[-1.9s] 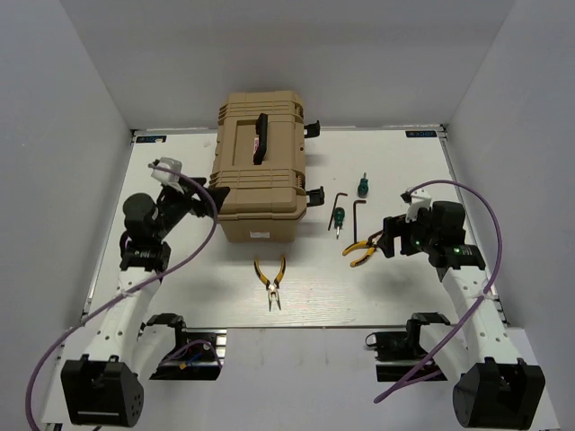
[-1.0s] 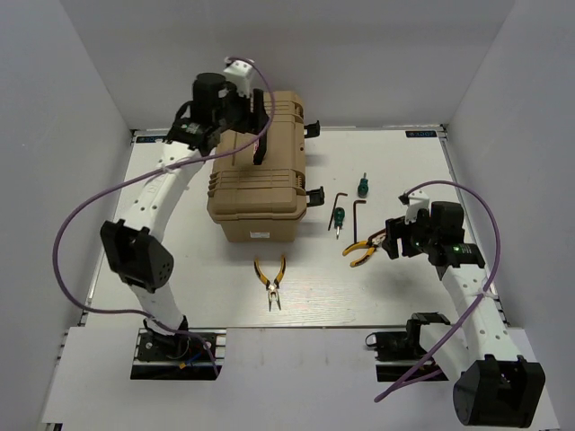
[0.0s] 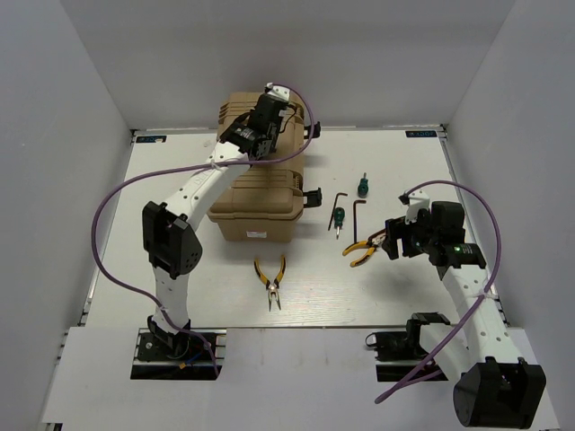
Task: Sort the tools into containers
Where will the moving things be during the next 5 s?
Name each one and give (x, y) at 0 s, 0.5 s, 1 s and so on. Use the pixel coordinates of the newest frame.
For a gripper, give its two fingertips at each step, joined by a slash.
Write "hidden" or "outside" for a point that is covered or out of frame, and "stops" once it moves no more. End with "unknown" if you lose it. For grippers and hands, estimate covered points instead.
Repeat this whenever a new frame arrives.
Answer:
tan toolbox: (259, 167) (257, 166) (256, 166) (254, 166) (252, 168) (248, 171) (242, 172) (239, 172) (237, 172) (235, 172) (229, 172)
robot's left gripper: (256, 139)/(264, 141) (248, 134)/(256, 134) (227, 132)/(235, 131) (225, 133)/(233, 131) (206, 130)/(214, 128) (170, 143)/(178, 140) (140, 162)/(166, 149) (54, 168)/(78, 132) (137, 106)/(168, 99) (199, 94)/(219, 114) (235, 107)/(252, 126)
robot's right gripper: (383, 245)/(406, 237) (369, 243)/(385, 236) (323, 189)/(336, 189) (311, 199)/(315, 199) (312, 198)/(316, 199) (314, 196)/(318, 197) (316, 195)/(320, 195) (318, 195)/(321, 195) (318, 196)/(321, 196) (315, 200)/(319, 200) (308, 209)/(312, 208)

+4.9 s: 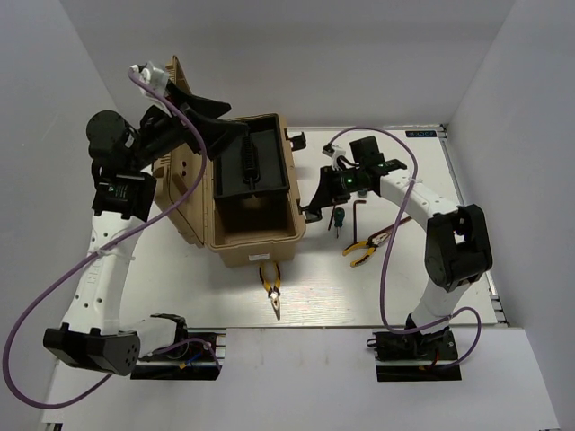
yellow and black pliers: (367, 248) (367, 248) (367, 248) (367, 248) (367, 248) (367, 248) (368, 250) (373, 256) (361, 225) (301, 198) (258, 202)
robot's left gripper: (230, 106)/(247, 125) (284, 115)/(305, 130) (312, 154)/(338, 172) (310, 206)/(326, 222) (282, 256)/(303, 274) (265, 273)/(291, 287) (249, 284)/(277, 294) (234, 289)/(263, 295) (238, 291)/(267, 296) stops
robot's right gripper: (309, 208)/(313, 207) (312, 216)/(324, 212) (380, 218)/(388, 217) (381, 237)/(386, 235) (367, 254)/(374, 238) (364, 261)/(362, 241) (364, 264)/(359, 250) (363, 262)/(362, 259) (355, 236)/(355, 234) (281, 201)/(281, 198) (241, 204)/(240, 202)

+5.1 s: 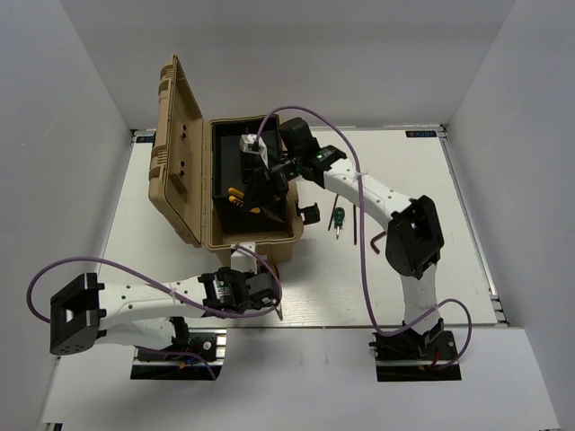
yellow needle-nose pliers: (271, 289) (271, 289) (271, 289) (270, 291) (271, 296) (324, 303) (279, 231) (264, 187) (263, 209) (255, 227) (252, 227)
yellow and black pliers: (253, 206) (248, 226) (246, 232) (246, 231) (246, 231) (246, 231) hidden hidden hidden (246, 231) (246, 231)
robot's left gripper: (239, 293)/(266, 293) (250, 286)/(269, 284) (257, 275)/(270, 273) (255, 285)/(266, 283) (260, 288)/(263, 288) (304, 293)/(306, 293) (264, 225)/(267, 225) (246, 177)/(249, 176) (239, 176)/(248, 175) (242, 173)/(265, 175) (246, 185)/(275, 200)
robot's right gripper: (240, 207)/(240, 205) (259, 220)/(255, 206) (309, 245)/(306, 228) (318, 245)/(316, 228) (321, 246)/(320, 228) (344, 224)/(344, 224) (378, 226)/(378, 226) (375, 240)/(375, 240) (376, 240)/(386, 236) (358, 216)/(368, 213) (352, 216)/(358, 216)

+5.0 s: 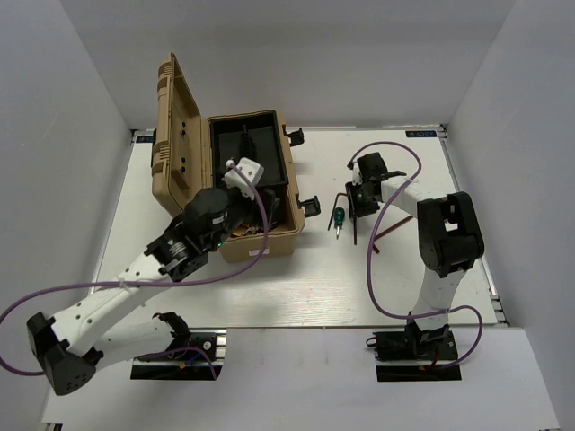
medium hex key: (357, 220) (360, 221) (346, 192) (294, 134) (266, 142) (267, 158) stops
large hex key: (390, 233) (390, 233) (390, 233) (390, 233) (390, 233) (390, 233) (390, 233) (390, 233) (388, 230) (387, 228) (380, 208)
robot's left gripper: (248, 184)/(277, 199) (241, 192)/(270, 207) (242, 194)/(271, 208) (244, 189)/(273, 203) (247, 187)/(276, 200) (253, 189)/(282, 202) (306, 191)/(306, 191) (335, 188)/(353, 205) (318, 201)/(336, 219) (312, 204)/(332, 223) (315, 207)/(335, 227)
robot's right gripper: (351, 216)/(358, 215) (357, 215)/(357, 215) (353, 177)/(353, 177) (291, 125)/(291, 125) (263, 135)/(263, 135) (269, 143)/(275, 143) (372, 141)/(372, 141) (388, 229)/(399, 229) (381, 232)/(392, 234) (384, 231)/(389, 232) (379, 236)/(379, 236)

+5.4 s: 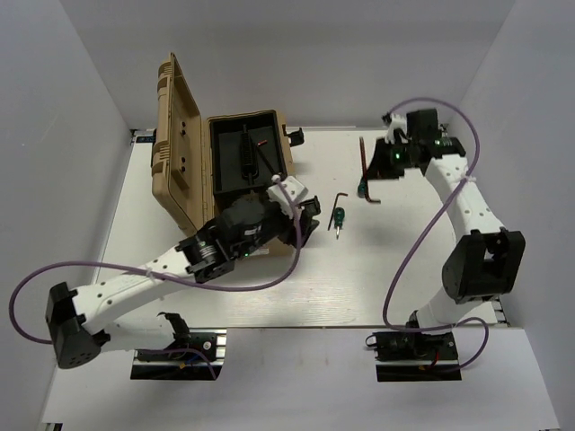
large hex key: (367, 172) (306, 125) (256, 127) (253, 153) (259, 163) stops
robot's left gripper: (296, 201)/(318, 221) (251, 189)/(278, 203) (252, 192)/(279, 204) (242, 194)/(269, 205) (252, 199)/(278, 211) (274, 209)/(288, 217) (266, 214)/(285, 226) (263, 216)/(282, 229) (260, 219)/(279, 232) stops
robot's right gripper: (363, 179)/(364, 179) (296, 116)/(296, 116) (255, 130)/(255, 130) (256, 158)/(258, 158) (272, 147)/(272, 147) (349, 158)/(351, 158) (338, 190)/(346, 189) (329, 199)/(339, 198) (329, 207)/(339, 206) (330, 207)/(338, 207) (331, 208)/(331, 208)

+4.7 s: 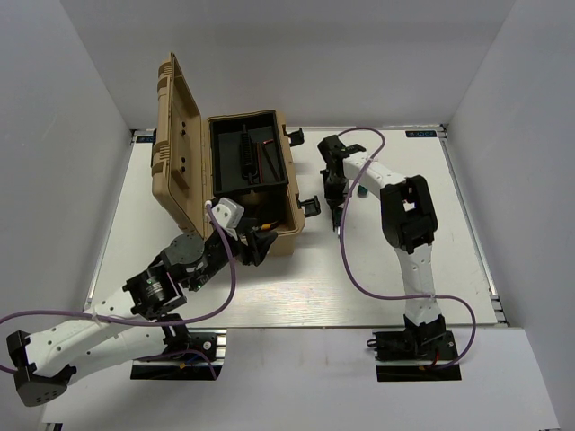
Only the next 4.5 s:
small hex key: (333, 211) (329, 213) (329, 194) (321, 124) (280, 128) (266, 157) stops
robot's left gripper: (257, 220)/(276, 232) (258, 220)/(277, 233) (260, 221)/(279, 233) (259, 212)/(279, 228) (265, 208)/(286, 224) (282, 198)/(305, 214) (331, 194)/(331, 194) (349, 209)/(374, 210) (335, 222)/(356, 218) (329, 223)/(348, 220)
robot's right gripper: (332, 208)/(333, 208) (327, 209)/(327, 209) (328, 193)/(328, 193) (319, 121)/(319, 121) (275, 124)/(275, 124) (266, 145)/(272, 145) (350, 120)/(350, 120) (392, 221)/(406, 222) (402, 226)/(415, 229) (400, 227)/(413, 230)

